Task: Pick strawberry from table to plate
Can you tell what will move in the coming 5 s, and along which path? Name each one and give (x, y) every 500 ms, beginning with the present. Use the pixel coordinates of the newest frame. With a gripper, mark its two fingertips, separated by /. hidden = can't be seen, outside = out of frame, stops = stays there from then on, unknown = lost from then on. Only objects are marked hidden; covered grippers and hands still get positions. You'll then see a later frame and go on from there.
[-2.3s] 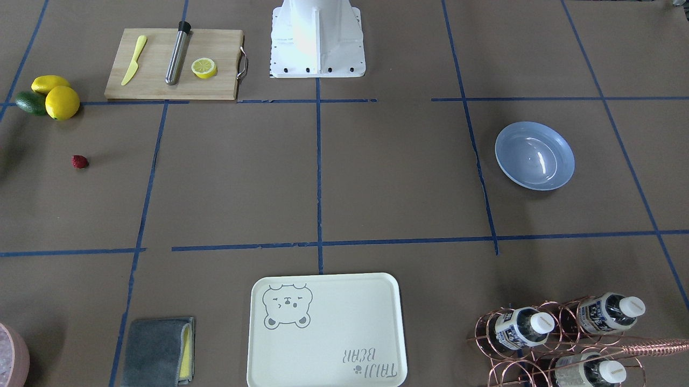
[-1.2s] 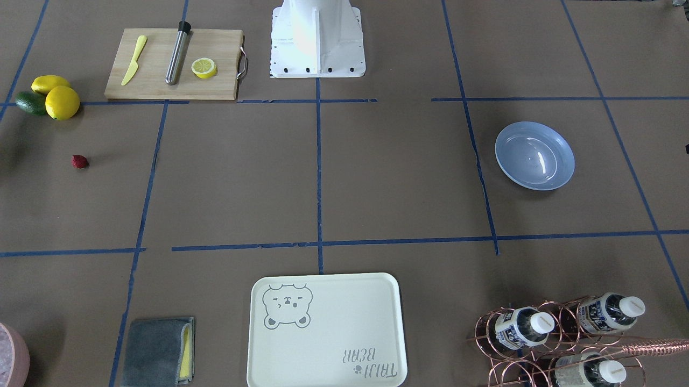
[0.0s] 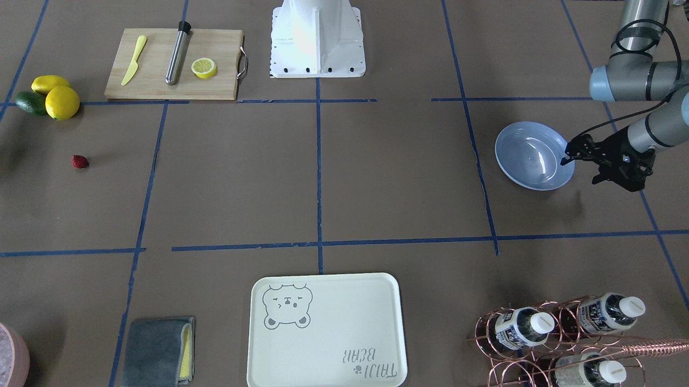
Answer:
blue plate: (535, 156) (535, 156) (535, 156) (535, 156) (515, 157) (473, 159) (432, 160) (391, 162) (349, 164) (318, 166) (318, 167)
robot's left gripper: (590, 181)/(561, 163) (581, 180)/(555, 164) (569, 176)/(560, 170) (568, 176)/(559, 170) (566, 174)/(560, 170) (546, 169)/(545, 168) (456, 165)/(454, 164) (361, 158)/(359, 157) (352, 166)/(350, 165) (353, 167)/(352, 167) (363, 168)/(342, 162)
robot's right gripper: outside outside outside outside outside outside outside outside outside outside (14, 184)/outside

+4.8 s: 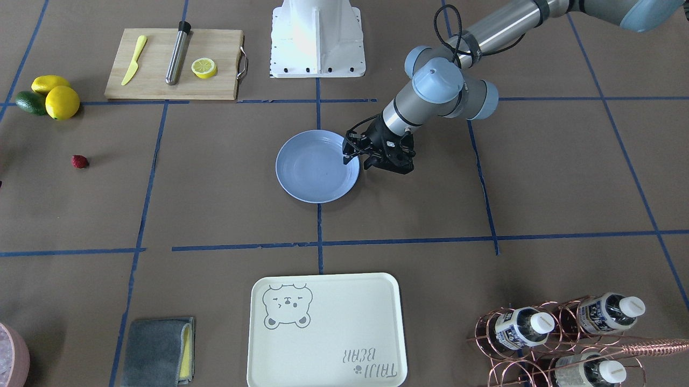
red strawberry: (80, 162) (80, 162) (80, 162) (80, 162) (80, 162) (84, 162) (96, 162) (109, 161) (160, 163) (227, 166) (294, 169)
robot's left gripper: (358, 167)/(346, 164) (364, 169)/(342, 163) (364, 170)/(343, 164) (366, 170)/(344, 164) (367, 170)/(345, 164) (367, 169)/(344, 163) (367, 168)/(344, 162) (374, 163)/(351, 156) (423, 174)/(400, 167) (470, 186)/(446, 178) (483, 188)/(459, 179)
robot's right gripper: outside (44, 175)/(7, 181) (83, 161)/(48, 163) (95, 158)/(60, 160) (97, 159)/(65, 161) (94, 164)/(69, 165) (92, 165)/(78, 165) (108, 161)/(96, 162) (185, 170)/(173, 170) (272, 165)/(259, 163) (313, 174)/(301, 172)

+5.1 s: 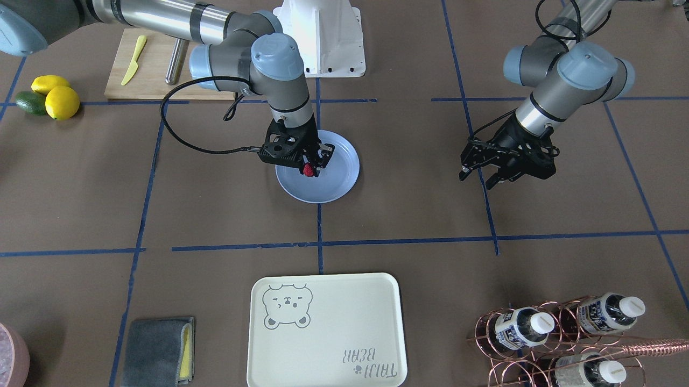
robot's left gripper: (485, 188)/(460, 179) (485, 187)/(460, 179) (486, 187)/(460, 179) (485, 186)/(460, 177) (484, 186)/(459, 177) (480, 185)/(454, 176) (546, 205)/(516, 194) (660, 199)/(624, 186) outside/(687, 157) outside/(687, 155) outside/(685, 155)
robot's right gripper: (316, 174)/(304, 172) (325, 171)/(313, 169) (324, 171)/(313, 169) (330, 172)/(304, 167) (327, 171)/(292, 165) (248, 168)/(212, 163) (127, 176)/(86, 176) (5, 179)/outside outside outside outside

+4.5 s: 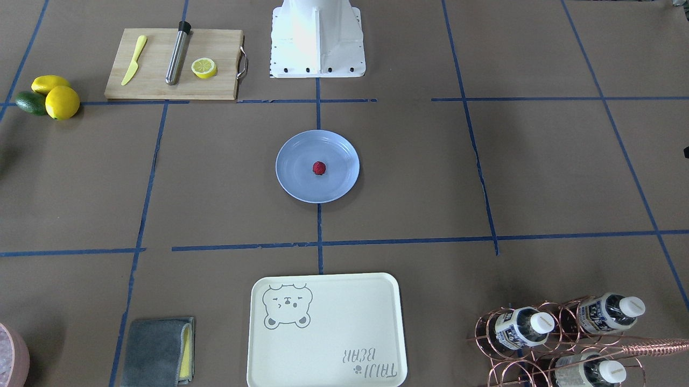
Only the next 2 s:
robot's left gripper: outside/(687, 155) outside/(685, 154) outside/(687, 156) outside/(684, 142) outside/(683, 137)

